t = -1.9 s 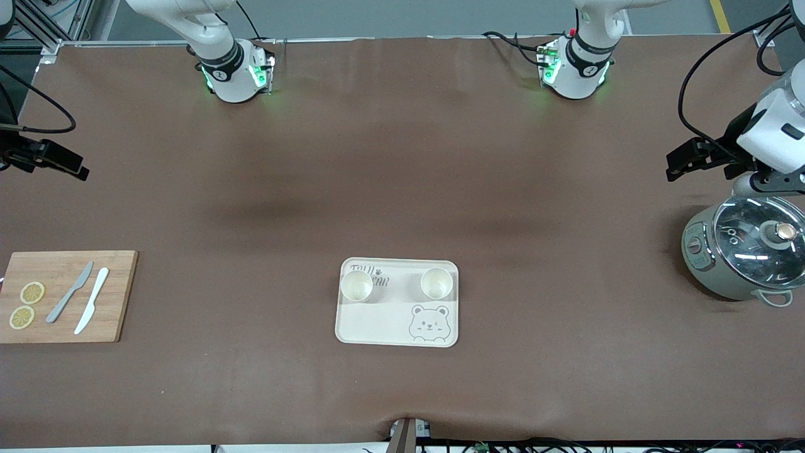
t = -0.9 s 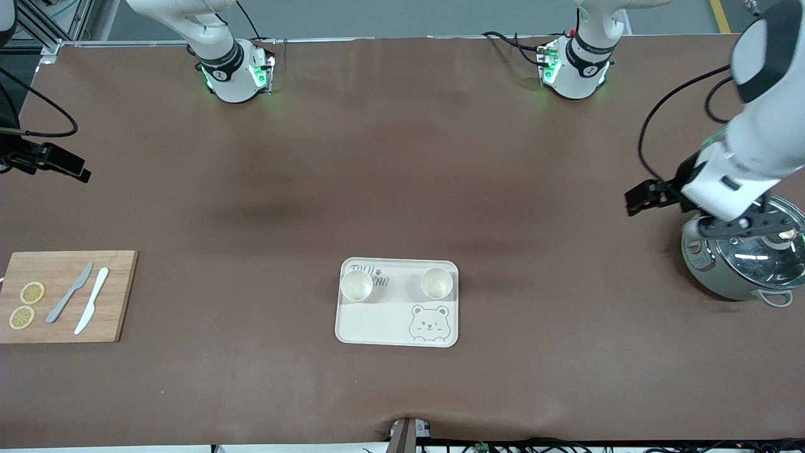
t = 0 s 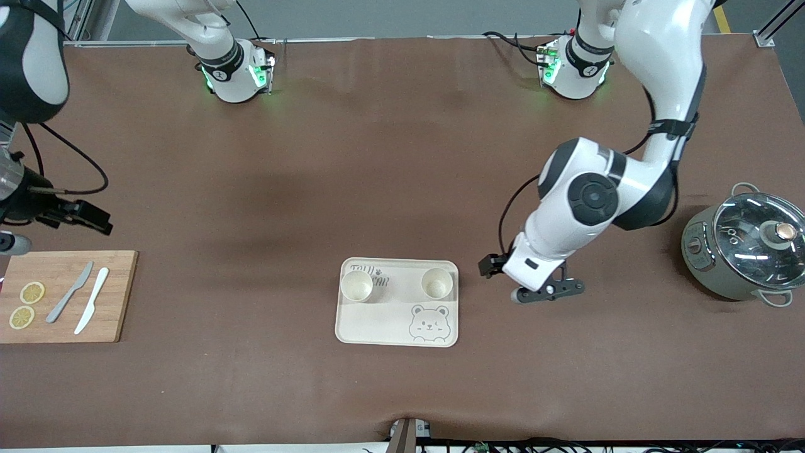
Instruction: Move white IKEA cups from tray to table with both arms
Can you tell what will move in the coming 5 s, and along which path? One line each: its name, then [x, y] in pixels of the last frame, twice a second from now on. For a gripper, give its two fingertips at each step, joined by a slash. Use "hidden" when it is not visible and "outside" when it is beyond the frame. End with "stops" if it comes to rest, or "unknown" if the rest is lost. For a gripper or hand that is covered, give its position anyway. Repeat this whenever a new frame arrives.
white cup: [357, 286] [357, 286] [357, 286] [357, 286] [357, 286] [357, 286] [357, 286] [353, 283] [339, 272] [325, 262] [289, 254]
white cup: [435, 283] [435, 283] [435, 283] [433, 281] [440, 295] [486, 312] [536, 305] [566, 295] [571, 291] [575, 287] [579, 284]
robot's left gripper: [489, 274]/[527, 268] [451, 280]/[481, 274] [442, 281]/[462, 277] [441, 279]/[443, 279] [449, 293]/[450, 293] [495, 310]/[496, 310] [551, 299]/[553, 298] [576, 286]/[577, 286] [583, 281]/[584, 280] [586, 282]/[592, 278] [593, 293]/[619, 276]
robot's right gripper: [61, 223]/[108, 230] [78, 245]/[124, 250] [113, 261]/[156, 265] [163, 266]/[203, 268] [230, 274]/[266, 279] [293, 279]/[321, 292] [325, 273]/[351, 288] [337, 282]/[352, 290] [353, 282]/[354, 282] [340, 253]/[341, 253] [277, 249]/[277, 250]

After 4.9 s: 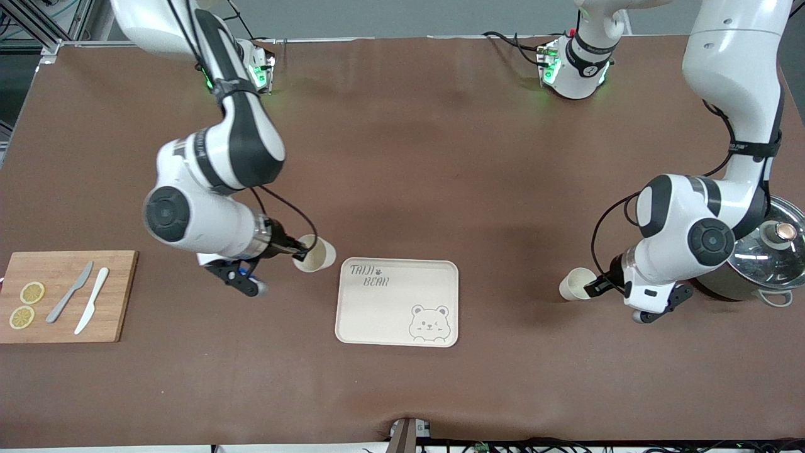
white cup: [314, 254] [225, 254] [170, 248] [164, 243] [172, 242] stops
robot's left gripper: [589, 289]/[610, 277] [611, 299]/[643, 279] [635, 298]/[670, 278] [649, 267]/[690, 249] [666, 240]/[713, 229] [690, 229]/[743, 219] [701, 212]/[757, 204] [695, 192]/[753, 185] [708, 176]/[765, 171] [691, 174]/[745, 171] [679, 175]/[732, 173]
robot's right gripper: [299, 246]/[300, 246] [204, 255]/[205, 255] [140, 247]/[141, 247] [150, 243]/[151, 243] [156, 243]/[157, 243] [156, 241]/[165, 240] [140, 240]/[172, 236] [100, 265]/[140, 257] [75, 256]/[118, 253] [55, 218]/[101, 214] [41, 189]/[87, 184]

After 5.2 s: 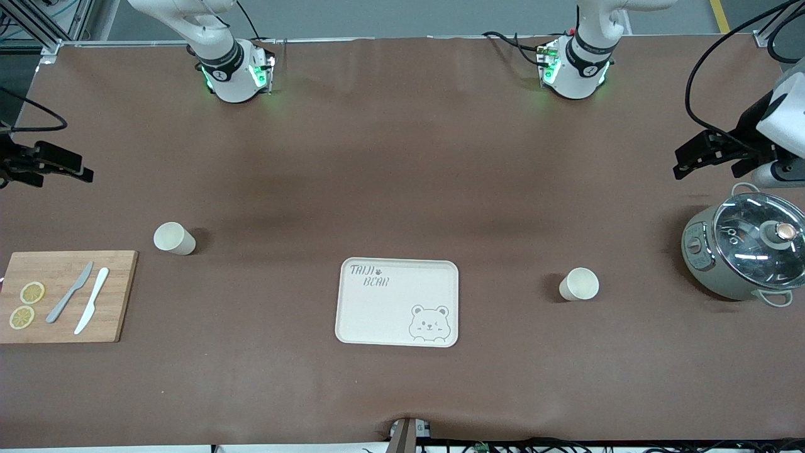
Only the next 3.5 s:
robot's left gripper: [677, 175]/[731, 173] [676, 174]/[729, 172] [675, 173]/[729, 172] [674, 173]/[728, 171] [666, 177]/[719, 176] stops
robot's right gripper: [45, 182]/[91, 178] [60, 155]/[108, 155] [48, 159]/[97, 160] [34, 157]/[85, 158] stops

